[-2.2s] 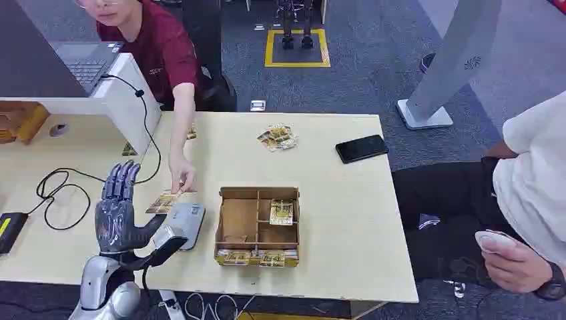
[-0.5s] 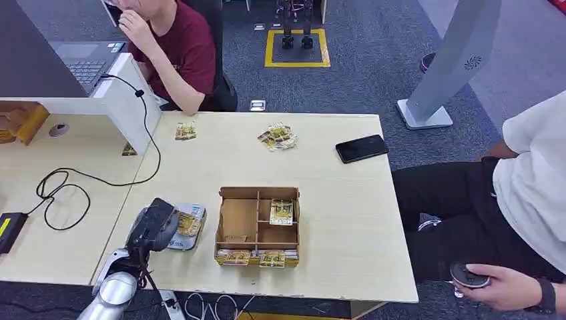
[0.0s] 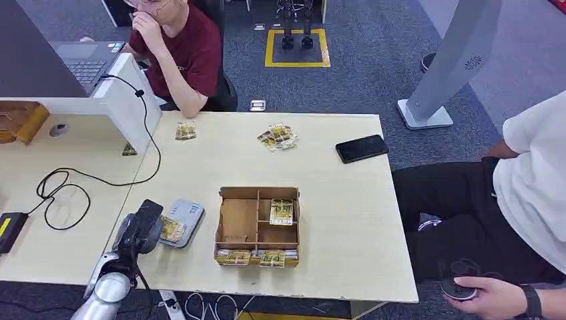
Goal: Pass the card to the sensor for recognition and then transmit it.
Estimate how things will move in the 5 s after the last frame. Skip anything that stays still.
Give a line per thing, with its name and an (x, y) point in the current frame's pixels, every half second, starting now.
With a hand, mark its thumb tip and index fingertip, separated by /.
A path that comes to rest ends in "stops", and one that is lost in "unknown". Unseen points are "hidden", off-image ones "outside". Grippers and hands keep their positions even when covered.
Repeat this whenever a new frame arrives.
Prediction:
yellow printed card: (170, 230) (166, 233) (172, 233) (171, 222) (161, 198) (151, 175) (148, 162) (147, 158) (150, 146) (163, 125) (170, 98)
round white and black device: (460, 288) (466, 275) (488, 260) (503, 243) (501, 227) (500, 211) (497, 204) (473, 208) (460, 212) (487, 210) (507, 210)
robot hand: (159, 230)/(162, 224) (157, 233)/(160, 227) (162, 232)/(164, 225) (161, 219)/(162, 212) (151, 197)/(151, 189) (140, 174)/(140, 165) (136, 161)/(136, 153) (137, 157)/(139, 150) (141, 156)/(134, 141) (149, 159)/(123, 128) (163, 174)/(127, 130)
right hand of person in red: (134, 19)/(136, 12) (136, 19)/(137, 12) (135, 19)/(136, 12) (136, 37)/(137, 33) (140, 75)/(142, 77) (145, 114)/(146, 121) (151, 135)/(152, 144) (151, 139)/(156, 147) (152, 136)/(159, 143) (162, 118)/(162, 123) (167, 94)/(163, 97)
left hand of person in red: (89, 41)/(81, 41) (63, 42)/(45, 36) (82, 48)/(55, 48) (80, 47)/(53, 47) (76, 45)/(50, 44) (71, 43)/(47, 42) (68, 41)/(45, 40) (67, 41)/(44, 40) (69, 43)/(46, 42) (74, 46)/(49, 45) (77, 49)/(51, 47)
hand of person in white: (455, 280)/(446, 299) (463, 268)/(448, 282) (490, 253)/(467, 263) (507, 237)/(481, 245) (507, 221)/(482, 227) (506, 205)/(483, 210) (504, 197)/(482, 201) (479, 201)/(459, 206) (468, 204)/(446, 209) (500, 204)/(470, 207) (525, 205)/(492, 204)

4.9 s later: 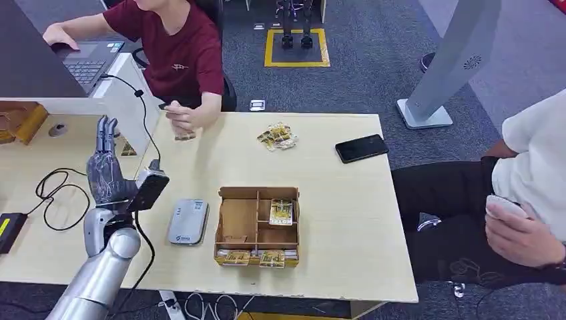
yellow printed card: (172, 110) (164, 68) (156, 26) (154, 29) (151, 35) (149, 36) (148, 39) (150, 74) (185, 137) stops
round white and black device: (507, 210) hidden hidden hidden (478, 203) (471, 207) (466, 213) (467, 217) (470, 215) stops
robot hand: (155, 162)/(115, 119) (187, 208)/(161, 158) (220, 254)/(207, 196) (243, 291)/(243, 239) (251, 301)/(256, 253) (257, 281)/(261, 235) (256, 271)/(259, 226) (250, 264)/(250, 223) (244, 252)/(243, 230) (245, 251)/(244, 226) (247, 251)/(246, 222)
right hand of person in red: (169, 105)/(164, 109) (163, 65)/(160, 63) (157, 25)/(156, 18) (158, 23)/(160, 9) (156, 31)/(161, 13) (154, 32)/(163, 16) (152, 35)/(160, 22) (151, 72)/(147, 69) (182, 138)/(179, 145) (188, 145)/(186, 152) (194, 152)/(194, 158)
hand of person in white: (524, 205)/(488, 205) (530, 204)/(501, 201) (536, 203)/(515, 198) (520, 201)/(501, 198) (489, 199)/(470, 199) (474, 201)/(456, 202) (470, 206)/(450, 209) (474, 211)/(453, 216) (476, 208)/(454, 213) (475, 207)/(454, 211) (475, 206)/(453, 209)

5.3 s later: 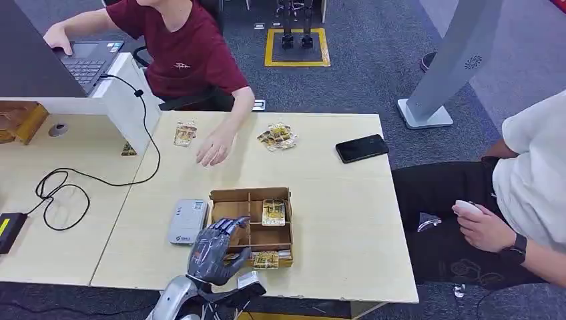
yellow printed card: (231, 259) (231, 259) (231, 255) (232, 248) (232, 247) (232, 247) (232, 247) (231, 246) (231, 244) (227, 235) (203, 197)
divided cardboard box: (250, 228) (250, 228) (252, 225) (255, 219) stops
round white and black device: (471, 211) (471, 217) (471, 221) (471, 220) (472, 221) (468, 222) (468, 222) (484, 215) (503, 207) (527, 199) (551, 191)
robot hand: (249, 250)/(247, 219) (251, 253)/(247, 213) (248, 256)/(243, 209) (241, 256)/(237, 209) (241, 257)/(238, 209) (239, 257)/(236, 210) (236, 256)/(232, 209) (234, 252)/(232, 218) (232, 249)/(232, 229) (227, 238)/(228, 231) (207, 200)/(206, 192)
right hand of person in red: (197, 156)/(198, 163) (206, 178)/(211, 182) (214, 188)/(222, 190) (220, 181)/(227, 182) (222, 180)/(228, 181) (222, 181)/(229, 181) (221, 183)/(229, 183) (220, 182)/(226, 184) (219, 182)/(223, 185) (214, 174)/(216, 179) (196, 143)/(199, 153)
left hand of person in red: (71, 54)/(49, 50) (61, 47)/(45, 44) (54, 43)/(43, 40) stops
hand of person in white: (475, 205)/(453, 208) (476, 210)/(454, 214) (476, 213)/(455, 218) (476, 212)/(455, 217) (477, 214)/(455, 218) (475, 217)/(453, 220) (475, 217)/(455, 222) (491, 210)/(470, 215) (510, 203)/(489, 206) (532, 196)/(512, 200) (550, 192)/(536, 202)

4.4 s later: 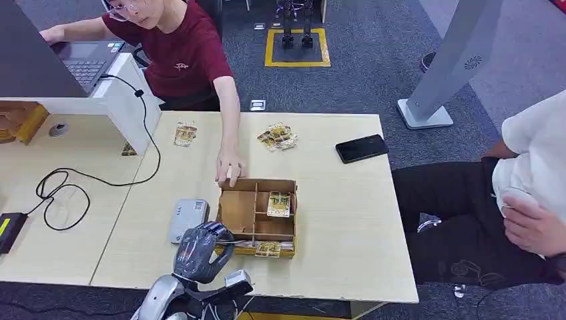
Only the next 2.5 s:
yellow printed card: (231, 243) (210, 202) (171, 177) (179, 150) (186, 124) (191, 108)
round white and black device: (518, 201) (560, 191) (514, 190) (518, 221) (523, 252) (525, 270)
robot hand: (230, 246)/(232, 239) (214, 206)/(213, 198) (181, 177)/(179, 170) (182, 171)/(171, 146) (183, 165)/(164, 123) (183, 161)/(159, 109)
right hand of person in red: (218, 181)/(220, 186) (198, 145)/(201, 152) (189, 133)/(190, 155) (196, 125)/(195, 141) (203, 117)/(200, 127) (207, 112)/(203, 118)
hand of person in white: (525, 196)/(503, 199) (557, 193)/(546, 204) (524, 189)/(500, 192) (520, 214)/(507, 224) (517, 238)/(514, 257) (515, 253)/(518, 277)

